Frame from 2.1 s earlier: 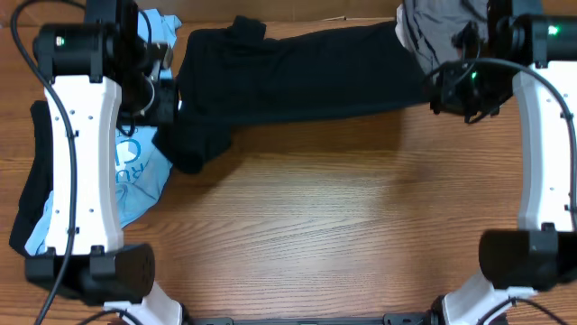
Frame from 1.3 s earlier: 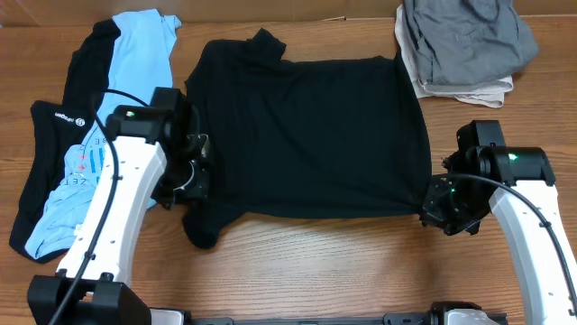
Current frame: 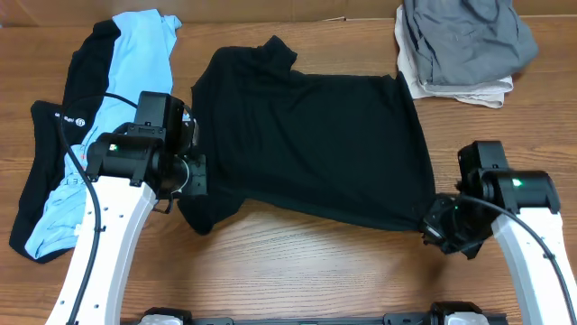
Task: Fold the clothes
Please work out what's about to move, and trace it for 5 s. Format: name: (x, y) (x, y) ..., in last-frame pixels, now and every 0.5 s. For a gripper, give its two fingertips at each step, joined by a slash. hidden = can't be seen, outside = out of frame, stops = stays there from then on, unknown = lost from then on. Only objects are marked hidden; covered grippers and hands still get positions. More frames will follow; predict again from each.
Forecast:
black t-shirt: (307, 142) (303, 135) (301, 128) stops
robot's left gripper: (194, 183)/(195, 183) (205, 159)/(205, 159) (209, 111)/(209, 111) (215, 118)/(215, 118) (193, 113)/(232, 111) (171, 95)/(221, 94) (175, 145)/(223, 143) (187, 171)/(230, 166) (195, 182)/(232, 176) (204, 178)/(227, 173) (224, 158)/(230, 158)
robot's right gripper: (427, 239)/(427, 239) (413, 188)/(414, 188) (410, 161)/(410, 161) (404, 157)/(404, 157) (385, 147)/(421, 162) (392, 138)/(431, 159) (369, 173)/(410, 194) (369, 188)/(409, 211) (376, 181)/(415, 204) (382, 175)/(421, 199) (381, 174)/(419, 197)

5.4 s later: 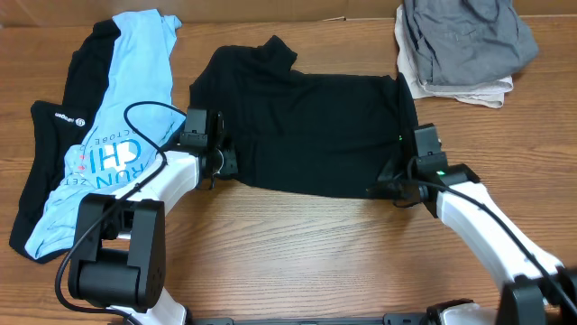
black t-shirt: (301, 128) (297, 136) (291, 155) (287, 163) stops
robot's left gripper: (227, 162)/(228, 162) (221, 179)/(221, 179) (207, 208)/(207, 208) (201, 208)/(203, 208) (185, 170)/(210, 168) (179, 115)/(222, 116) (169, 50)/(220, 55) outside (176, 30)/(226, 34) (205, 23)/(245, 27) (247, 58)/(281, 66)
robot's right gripper: (391, 174)/(391, 174) (386, 181)/(386, 181) (390, 218)/(390, 218) (399, 221)/(401, 222) (397, 182)/(410, 191) (394, 153)/(426, 168) (395, 138)/(431, 153) (395, 137)/(431, 152) (388, 121)/(423, 134) (377, 110)/(411, 121) (379, 115)/(414, 125)

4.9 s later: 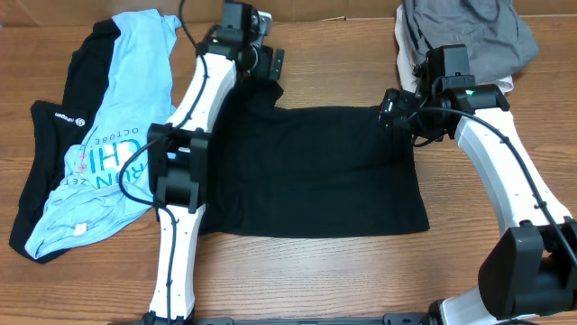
black t-shirt: (286, 165) (286, 165) (286, 165) (284, 160) (285, 165) (289, 170) (289, 172) (289, 172) (290, 172) (290, 172) (290, 177)
robot's left gripper: (245, 54)/(279, 62) (248, 66)/(273, 72) (259, 68)/(259, 68) (247, 32)/(247, 32) (231, 94)/(232, 94) (224, 126)/(225, 127) (217, 132)/(217, 132) (209, 145)/(210, 145) (210, 144)/(211, 144) (208, 145)/(208, 145) (205, 151)/(205, 151)
robot's right gripper: (379, 115)/(414, 125) (380, 116)/(415, 126) (381, 115)/(416, 126) (382, 117)/(417, 127) (382, 113)/(417, 123) (389, 106)/(423, 114) (399, 106)/(425, 112) (396, 107)/(414, 111) (401, 106)/(402, 106) (418, 106)/(418, 106) (425, 130)/(425, 130)

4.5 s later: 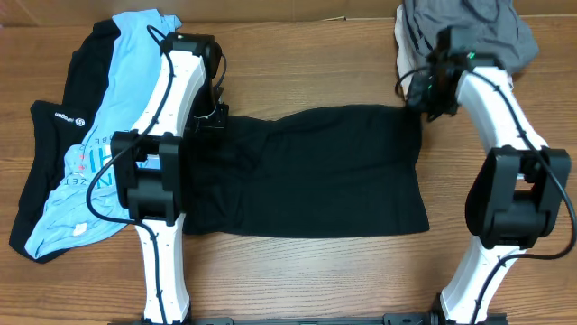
black t-shirt: (290, 172) (290, 177) (286, 182) stops
robot's left gripper: (208, 145)/(208, 145) (205, 151)/(205, 151) (204, 156)/(204, 156) (203, 158)/(203, 158) (190, 147)/(208, 148) (173, 103)/(205, 107) (228, 152)/(253, 160) (238, 177)/(263, 183) (240, 170)/(258, 173) (244, 174)/(250, 175) (239, 172)/(239, 173)
robot's right gripper: (418, 106)/(418, 106) (425, 130)/(425, 130) (423, 160)/(423, 160) (418, 181)/(426, 184) (407, 172)/(438, 187) (412, 156)/(445, 172) (418, 144)/(455, 160) stops

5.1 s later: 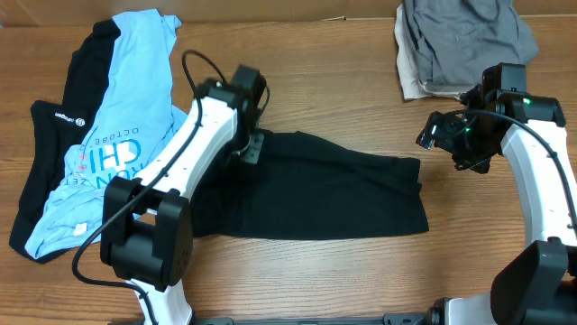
black t-shirt: (284, 184) (285, 187) (285, 191) (284, 195) (284, 195) (284, 195) (284, 196) (284, 197) (284, 197) (299, 195) (324, 191)
robot's left gripper: (238, 162)/(238, 162) (228, 183)/(228, 183) (228, 221)/(228, 221) (213, 215)/(246, 222) (204, 150)/(245, 153) (196, 141)/(240, 143) (196, 139)/(240, 142) (197, 138)/(241, 141) (197, 135)/(241, 139) (197, 134)/(241, 138) (198, 122)/(242, 125)
robot's right gripper: (418, 143)/(455, 160) (418, 144)/(455, 160) (413, 160)/(449, 175) (401, 168)/(430, 180) (363, 169)/(395, 166) (361, 186)/(385, 179) (377, 202)/(377, 202) (374, 200)/(407, 203) (397, 182)/(432, 192) (402, 202)/(409, 204) (448, 191)/(448, 191)

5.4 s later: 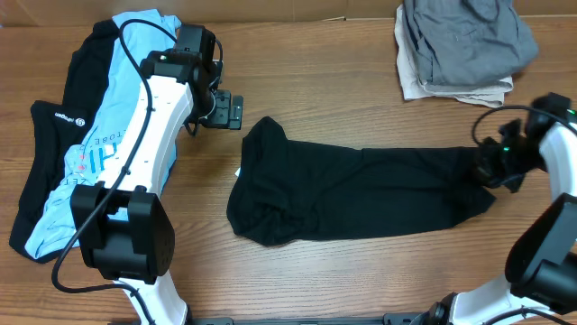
black t-shirt: (343, 189) (322, 189) (316, 189) (316, 189) (316, 189) (316, 189) (317, 189) (317, 189) (315, 187) (302, 181) (288, 175)
robot's left gripper: (192, 120)/(235, 121) (192, 119)/(235, 121) (192, 119)/(236, 121) (208, 126)/(250, 127) (226, 149)/(262, 156) (242, 168)/(273, 178) (231, 174)/(266, 184) (244, 176)/(272, 186) (262, 184)/(263, 185) (241, 170)/(242, 170) (231, 157)/(232, 157)
robot's right gripper: (465, 179)/(465, 179) (388, 176)/(389, 176) (345, 175)/(383, 181) (357, 123)/(399, 132) (372, 122)/(416, 133) (385, 119)/(430, 132) (385, 118)/(430, 131) (384, 116)/(429, 129) (382, 117)/(426, 131) (382, 124)/(427, 138) (383, 151)/(383, 151)

